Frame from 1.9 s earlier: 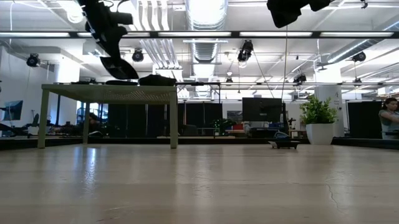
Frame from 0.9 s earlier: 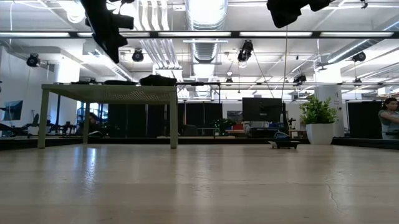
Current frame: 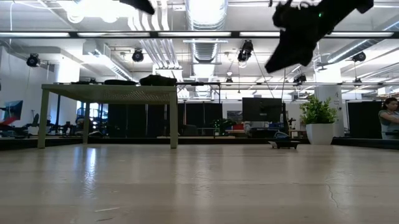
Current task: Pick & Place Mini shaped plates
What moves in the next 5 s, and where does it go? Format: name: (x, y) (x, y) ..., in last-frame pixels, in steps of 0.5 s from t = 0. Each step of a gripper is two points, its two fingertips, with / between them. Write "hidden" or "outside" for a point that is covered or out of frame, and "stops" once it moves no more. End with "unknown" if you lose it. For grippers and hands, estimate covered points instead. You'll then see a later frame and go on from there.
robot's left gripper: (151, 16)/(152, 15) outside outside stops
robot's right gripper: (266, 67)/(268, 71) (282, 110)/(287, 111) (292, 135)/(297, 136) (290, 141)/(295, 142) (291, 141)/(292, 141) (291, 141)/(291, 141) (288, 140)/(288, 140) stops

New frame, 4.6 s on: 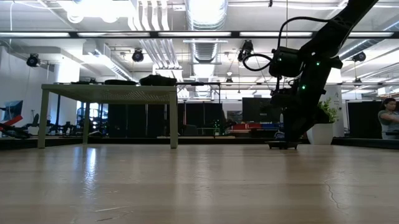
dark square mini plate: (283, 144) (283, 144) (282, 144) (279, 144) (274, 141) (267, 135) (270, 144) (270, 144) (270, 144) (269, 144) (266, 144)
robot's right gripper: (287, 141)/(290, 142) (286, 141)/(290, 142) (287, 143)/(290, 143) (286, 142)/(286, 142) (280, 136)/(280, 136) (273, 116)/(273, 116) (275, 110)/(275, 110) (274, 122)/(275, 122) (272, 137)/(276, 137) (270, 144)/(273, 145) (269, 143)/(270, 143)

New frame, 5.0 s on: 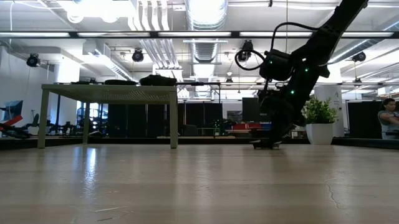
dark square mini plate: (266, 144) (257, 114) (252, 89) (246, 64) (238, 45) (232, 36) (229, 37) (228, 37) (228, 37) (227, 38) (211, 35)
robot's left gripper: outside outside outside (168, 3)/(168, 2) outside (201, 5)/(204, 4) (209, 24)/(213, 24) (213, 32)/(217, 32) (214, 34)/(215, 34) (214, 34)/(214, 34) (204, 32)/(204, 32)
robot's right gripper: (269, 143)/(270, 143) (259, 112)/(259, 112) (258, 80)/(258, 80) (251, 64)/(251, 64) (245, 41)/(245, 41) (236, 37)/(236, 37) (235, 36)/(235, 36) (235, 35)/(235, 35) (234, 35)/(234, 35) (235, 36)/(235, 37) (236, 29)/(237, 34)

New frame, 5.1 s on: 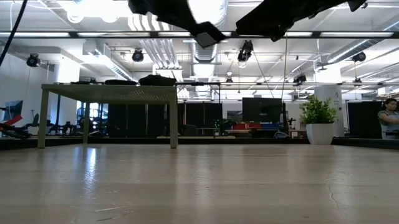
dark square mini plate: (208, 34) (141, 19) (109, 36) (87, 60) (79, 70) (81, 75) (83, 77) (84, 83) stops
robot's left gripper: (197, 31)/(197, 31) (133, 16)/(133, 16) (100, 29)/(100, 29) (78, 52)/(78, 52) (68, 62)/(68, 62) (72, 69)/(72, 69) (73, 69)/(73, 69) (69, 70)/(75, 69) (88, 64)/(88, 64) (126, 13)/(126, 13) outside
robot's right gripper: (237, 27)/(237, 32) (239, 22)/(238, 28) (239, 22)/(238, 28) (239, 23)/(238, 29) (239, 23)/(238, 29) (238, 20)/(238, 26) (237, 16)/(236, 22) (236, 14)/(236, 20) (243, 14)/(243, 16) outside outside

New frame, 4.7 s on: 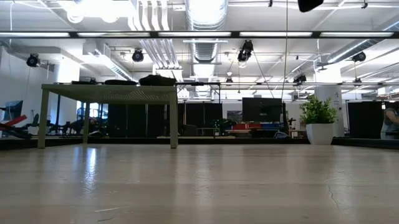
robot's left gripper: outside outside outside outside outside (64, 13)/(64, 13) (64, 34)/(64, 34) stops
robot's right gripper: outside outside outside outside outside outside (353, 18)/(352, 18) (352, 30)/(352, 30) (346, 37)/(346, 37) (339, 43)/(339, 43) (328, 52)/(327, 52)

